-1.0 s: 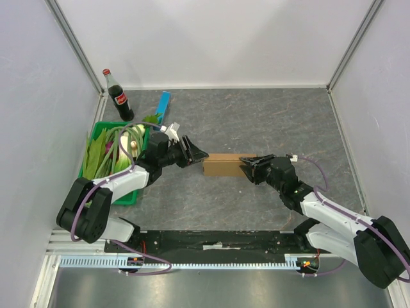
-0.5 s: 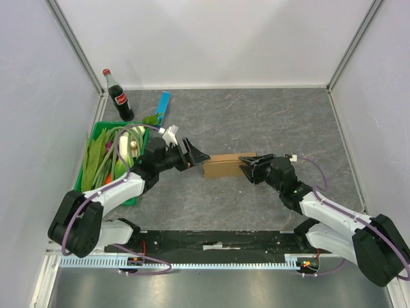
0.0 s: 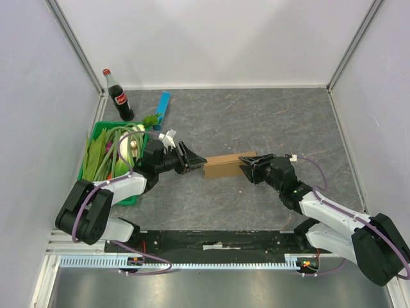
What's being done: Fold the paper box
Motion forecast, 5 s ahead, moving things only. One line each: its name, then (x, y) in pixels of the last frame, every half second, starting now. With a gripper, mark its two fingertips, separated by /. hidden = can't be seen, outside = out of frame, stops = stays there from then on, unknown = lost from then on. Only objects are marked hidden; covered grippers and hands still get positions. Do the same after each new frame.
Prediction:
brown cardboard box: (231, 165) (231, 165) (231, 165) (232, 169) (232, 171) (232, 172) (231, 172) (229, 174) (232, 169) stops
robot's left gripper: (201, 165)/(206, 161) (201, 164)/(209, 159) (204, 167)/(208, 165) (204, 165)/(207, 163) (204, 164)/(207, 163) (204, 165)/(207, 163) (204, 164)/(207, 163) (201, 169)/(204, 168) (189, 192)/(193, 191) (176, 165)/(184, 166) (164, 168)/(173, 169)
robot's right gripper: (240, 158)/(240, 165) (240, 158)/(240, 165) (239, 156)/(240, 169) (253, 154)/(258, 166) (252, 159)/(261, 167) (254, 165)/(263, 171) (254, 171)/(260, 176) (254, 175)/(258, 178) (253, 191)/(259, 198) (221, 176)/(235, 167) (233, 186)/(237, 174)

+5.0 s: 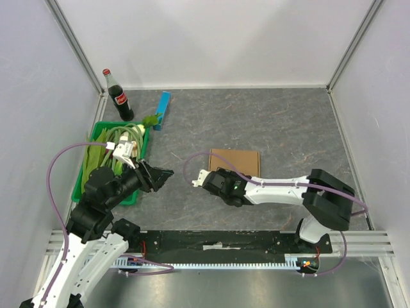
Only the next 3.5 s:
brown cardboard box: (234, 166) (233, 156) (227, 132) (226, 115) (226, 105) stops
robot's right gripper: (234, 186)/(237, 174) (239, 173)/(239, 169) (231, 145)/(231, 142) (230, 126)/(230, 123) (230, 116)/(230, 114) (231, 118)/(231, 112) (237, 123)/(245, 113) (262, 146)/(285, 143)

